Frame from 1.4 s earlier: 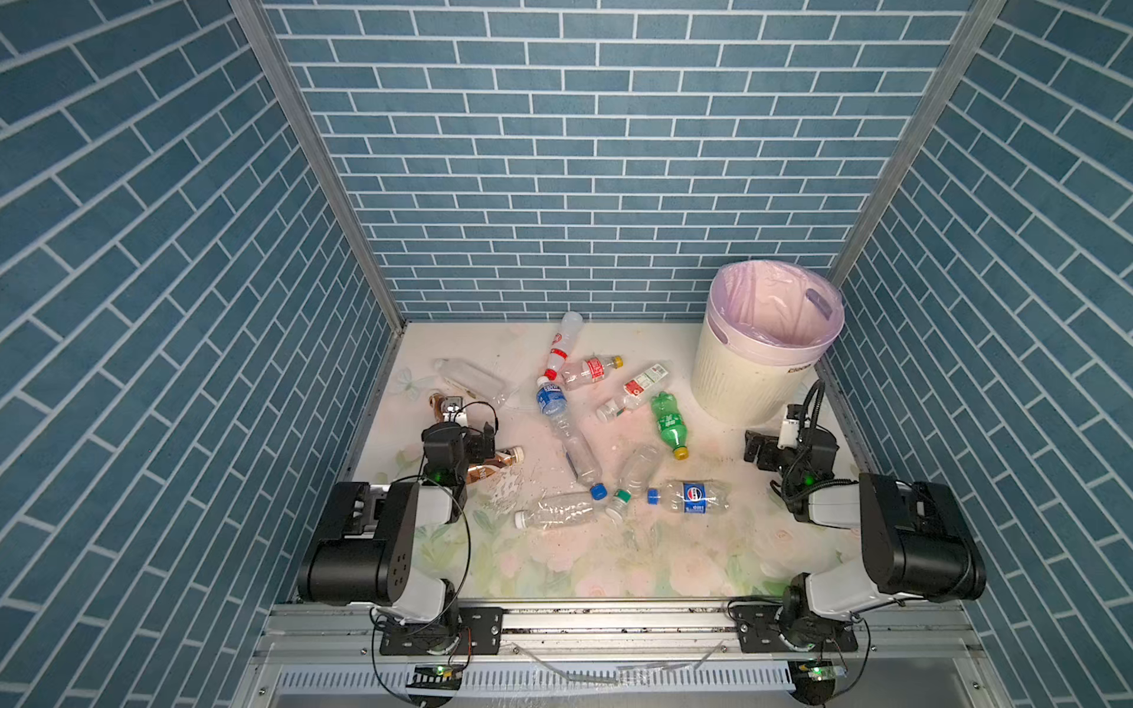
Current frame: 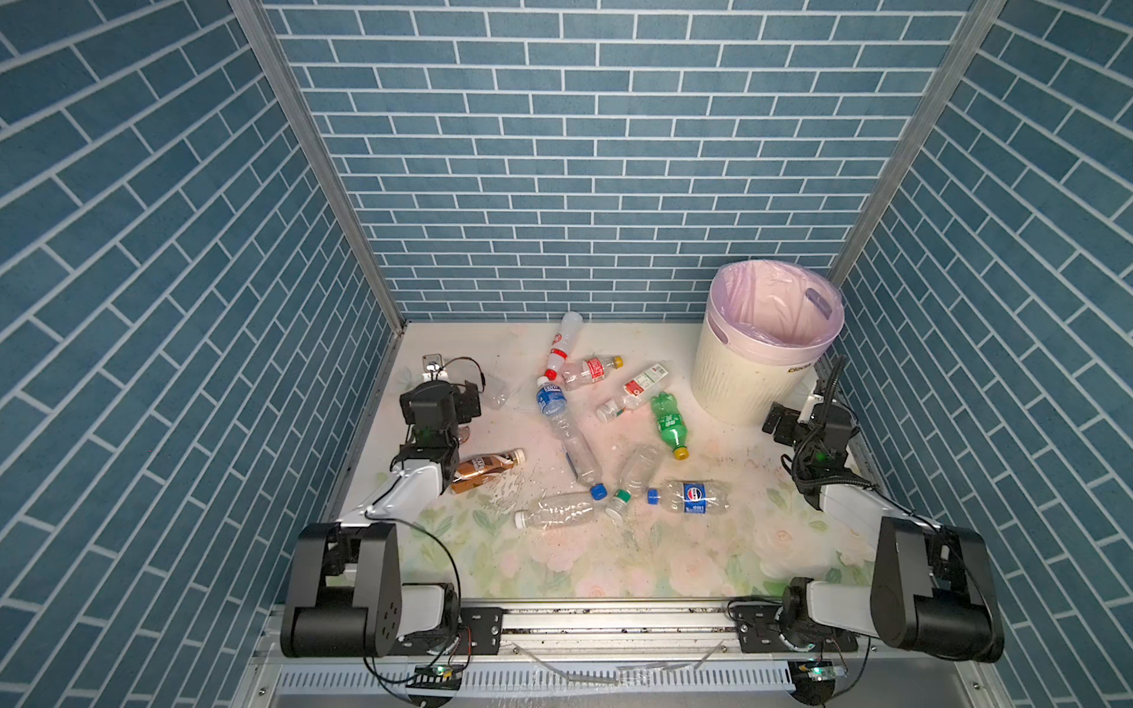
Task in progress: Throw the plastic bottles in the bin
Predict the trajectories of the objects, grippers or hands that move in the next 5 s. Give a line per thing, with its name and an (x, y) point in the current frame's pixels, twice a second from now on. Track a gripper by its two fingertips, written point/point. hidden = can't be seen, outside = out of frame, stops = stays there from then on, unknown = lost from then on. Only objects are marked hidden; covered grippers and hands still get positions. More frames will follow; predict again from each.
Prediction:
green soda bottle: (669, 423) (669, 423) (669, 423) (670, 421) (674, 408) (679, 395) (721, 367) (772, 336) hidden hidden hidden
robot's left gripper: (419, 391)/(466, 384) (447, 398)/(488, 380) (563, 406)/(604, 404) (578, 406)/(619, 406) (577, 409)/(618, 409) (581, 396)/(622, 396) (588, 347)/(631, 349) (605, 355)/(649, 362) (603, 359)/(647, 366) (573, 358)/(620, 365) (578, 371)/(623, 380)
robot's right gripper: (774, 405)/(819, 419) (767, 410)/(804, 432) (703, 440)/(743, 449) (668, 416)/(704, 417) (661, 421)/(688, 418) (666, 408)/(689, 405) (710, 289)/(742, 286) (784, 283)/(824, 288) (780, 279)/(840, 286) (686, 319)/(738, 311) (677, 370)/(723, 359)

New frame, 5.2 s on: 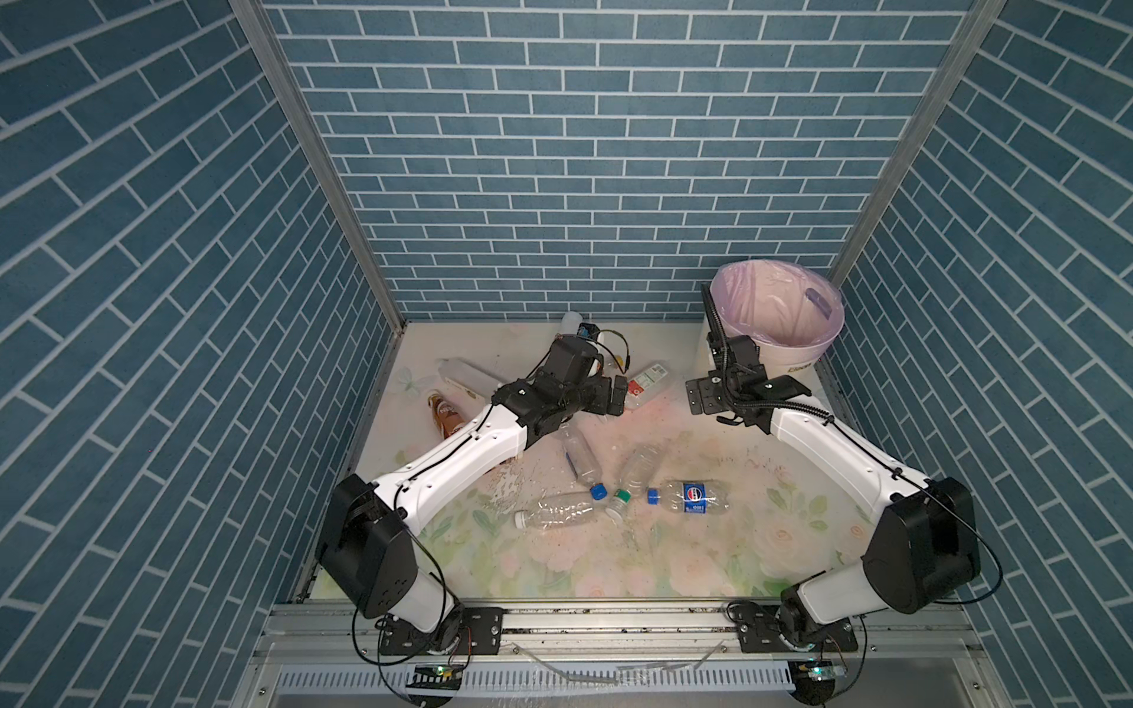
bottle with white and red label: (635, 388) (635, 388) (635, 388) (635, 388) (635, 388) (636, 382) (637, 366) (647, 339) (653, 337) (682, 314) (798, 229)
robot's left gripper: (582, 378)/(626, 387) (586, 386)/(629, 393) (603, 379)/(642, 392) (600, 399)/(633, 418) (601, 401)/(631, 419) (610, 410)/(623, 417) (617, 396)/(631, 403) (634, 373)/(648, 380) (641, 376)/(655, 383) (630, 353)/(665, 372) (627, 297)/(667, 324)
robot's right gripper: (695, 392)/(740, 383) (716, 388)/(761, 385) (691, 405)/(735, 402) (697, 412)/(742, 411) (698, 404)/(742, 406) (690, 409)/(732, 413) (682, 387)/(723, 397) (667, 336)/(698, 349) (651, 321)/(673, 332) (665, 309)/(681, 316) (806, 199)/(837, 204)

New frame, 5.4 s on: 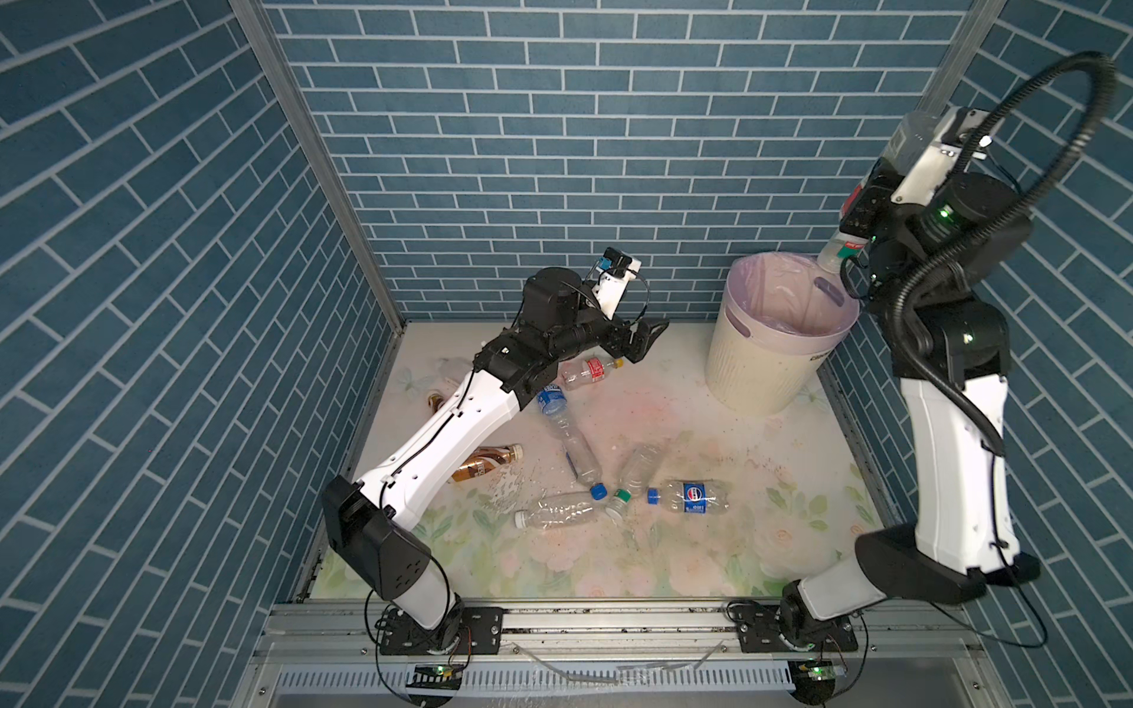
cream bin with pink liner: (779, 331) (779, 331) (779, 331) (781, 333) (764, 334) (719, 325) (705, 322) stops
robot's left gripper: (628, 294)/(667, 323) (629, 307)/(667, 334) (622, 320)/(661, 342) (603, 332)/(645, 351) (600, 337)/(641, 355) (565, 344)/(609, 355) (522, 369)/(568, 369) (477, 405)/(521, 392) (489, 436)/(532, 426) (528, 412)/(566, 400) (540, 414)/(578, 406)
robot's right gripper: (873, 165)/(910, 173) (802, 243)/(863, 251) (759, 256)/(813, 260) (718, 297)/(732, 296) (699, 296)/(701, 296) (645, 295)/(653, 294) (637, 272)/(675, 268) (581, 324)/(624, 303) (558, 411)/(594, 385) (592, 404)/(630, 381) (609, 395)/(650, 377)

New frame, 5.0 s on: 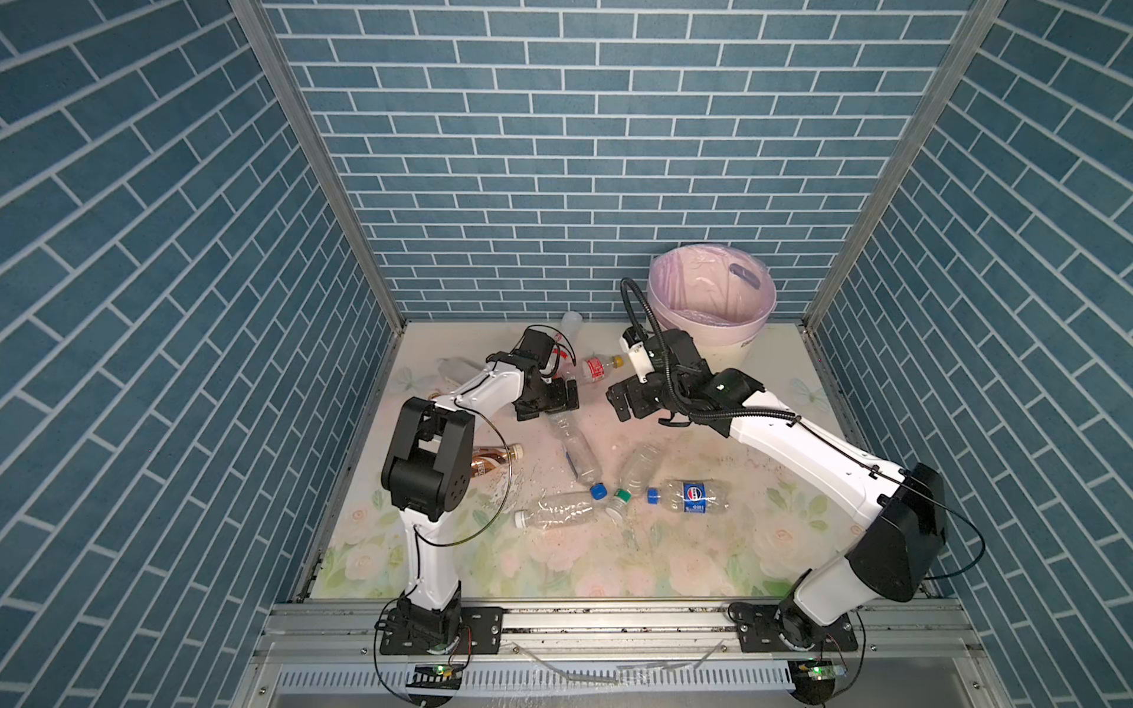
blue-label bottle with white cap: (554, 409) (552, 409) (564, 370) (577, 347) (603, 350) (611, 347) (657, 308) (785, 226) (729, 283) hidden hidden
robot's left gripper: (540, 414)/(578, 406) (541, 417)/(568, 414) (554, 388)/(577, 386) (568, 355)/(589, 359) (595, 359)/(615, 368) (594, 358)/(620, 370) (583, 338)/(620, 357) (583, 326)/(621, 346) (582, 335)/(620, 354) (557, 341)/(600, 354) (523, 385)/(566, 390)
robot's right gripper: (609, 395)/(649, 376) (609, 396)/(649, 380) (615, 384)/(655, 376) (620, 313)/(654, 318) (606, 313)/(624, 317) (606, 311)/(616, 314) (646, 269)/(660, 268) (836, 163)/(860, 166) (722, 236)/(753, 237) (733, 195)/(793, 200) (618, 303)/(665, 290)

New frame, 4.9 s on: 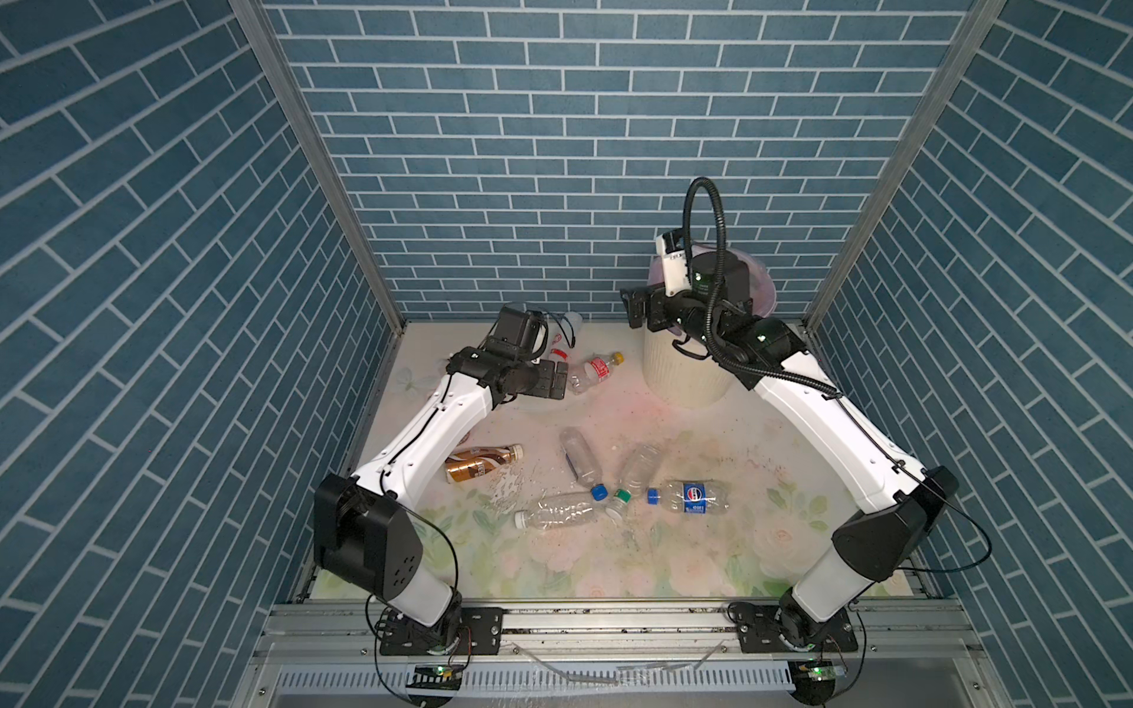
square bottle with blue cap: (582, 460) (582, 460) (584, 460) (586, 460) (588, 448) (587, 397) (602, 353) (610, 342) (618, 335) (649, 311) (777, 216)
robot's left gripper: (520, 374)/(564, 381) (553, 431)/(593, 430) (564, 446)/(604, 445) (570, 441)/(602, 441) (577, 437)/(599, 437) (577, 375)/(597, 374) (588, 317)/(608, 311) (594, 318)/(613, 311) (595, 311)/(617, 300) (580, 302)/(612, 285) (581, 280)/(618, 274)
robot's right gripper: (624, 291)/(671, 279) (615, 361)/(658, 347) (629, 358)/(674, 345) (633, 362)/(678, 351) (635, 362)/(679, 352) (632, 364)/(676, 355) (612, 369)/(651, 360) (597, 346)/(633, 340) (602, 348)/(620, 346) (616, 335)/(635, 331) (747, 238)/(780, 234)

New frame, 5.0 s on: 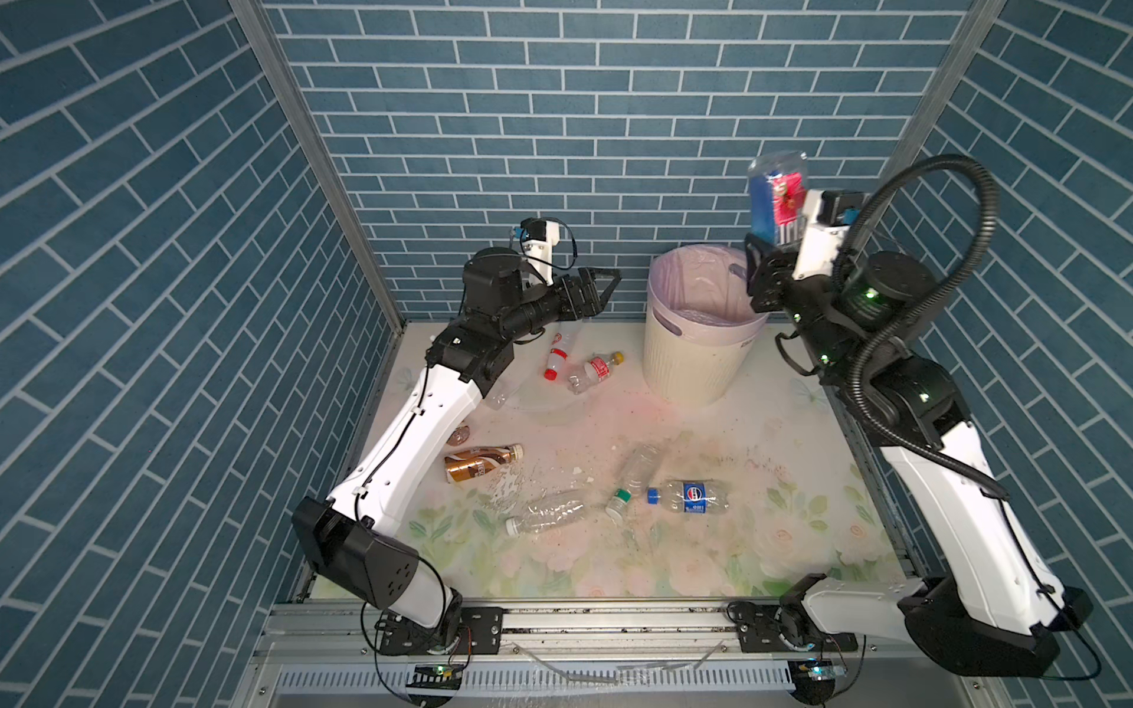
square bottle with blue cap: (777, 216) (726, 274) hidden hidden hidden hidden hidden hidden hidden hidden hidden
robot's left gripper: (581, 280)/(618, 274) (579, 296)/(619, 291) (571, 313)/(612, 309) (525, 340)/(567, 333) (515, 382)/(558, 377) (558, 367)/(597, 370) (577, 360)/(611, 372) (577, 363)/(609, 376) (574, 371)/(604, 383) (578, 377)/(601, 386) (582, 384)/(602, 391)
robot's right gripper: (747, 238)/(780, 234) (711, 274)/(753, 272) (734, 249)/(793, 249) (656, 296)/(706, 283) (611, 366)/(654, 349) (636, 386)/(681, 372) (644, 391)/(688, 378) stops

